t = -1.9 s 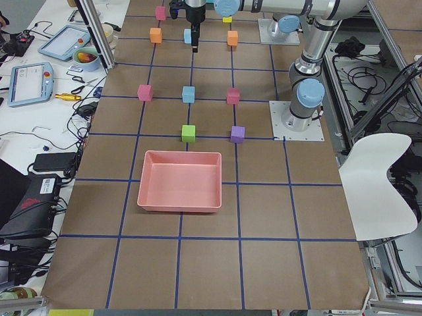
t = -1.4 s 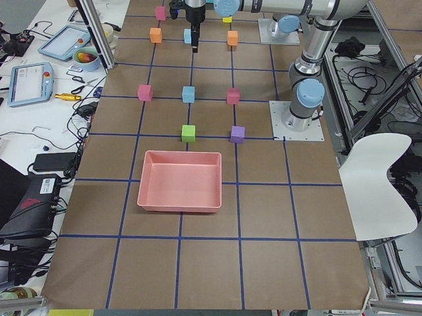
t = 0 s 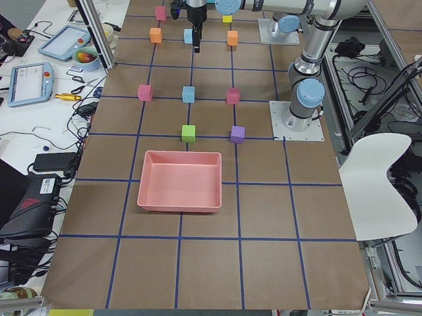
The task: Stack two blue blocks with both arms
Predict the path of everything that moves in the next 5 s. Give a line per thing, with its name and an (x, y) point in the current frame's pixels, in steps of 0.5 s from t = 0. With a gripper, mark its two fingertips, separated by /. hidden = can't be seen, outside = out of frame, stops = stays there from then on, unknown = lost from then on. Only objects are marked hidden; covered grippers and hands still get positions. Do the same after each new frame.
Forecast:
light blue block: (189, 36) (189, 36) (189, 36) (189, 36) (189, 36) (185, 34) (185, 43) (187, 53) (189, 60) (190, 61) (190, 63)
robot's right gripper: outside (197, 6)/outside (185, 23)/(186, 14) (186, 36)/(187, 27) (191, 40)/(192, 32) (186, 37)/(187, 33) (186, 46)/(187, 41) (189, 59)/(191, 54) (191, 63)/(193, 58) (192, 67)/(193, 61) (190, 63)/(192, 54)

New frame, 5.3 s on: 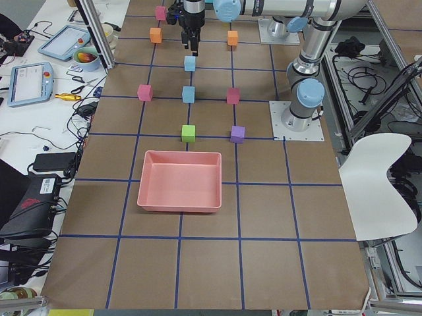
light blue block: (189, 94) (189, 94) (189, 94) (188, 94) (188, 93) (188, 75) (187, 57) (188, 55) stops
robot's left gripper: (196, 57)/(198, 43) (187, 70)/(190, 57) (186, 91)/(188, 79) (190, 99)/(191, 87) (188, 98)/(189, 90) (184, 78)/(185, 71) (187, 60)/(188, 53) (189, 57)/(189, 50) (189, 58)/(190, 51) (190, 60)/(191, 54) (189, 58)/(191, 47)
robot's right gripper: (187, 50)/(191, 42) (190, 18)/(194, 10) outside outside outside stops

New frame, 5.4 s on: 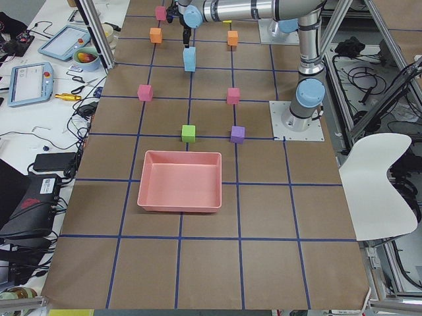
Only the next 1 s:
robot's left gripper: (187, 49)/(189, 37) (184, 47)/(187, 34) (197, 53)/(200, 40)

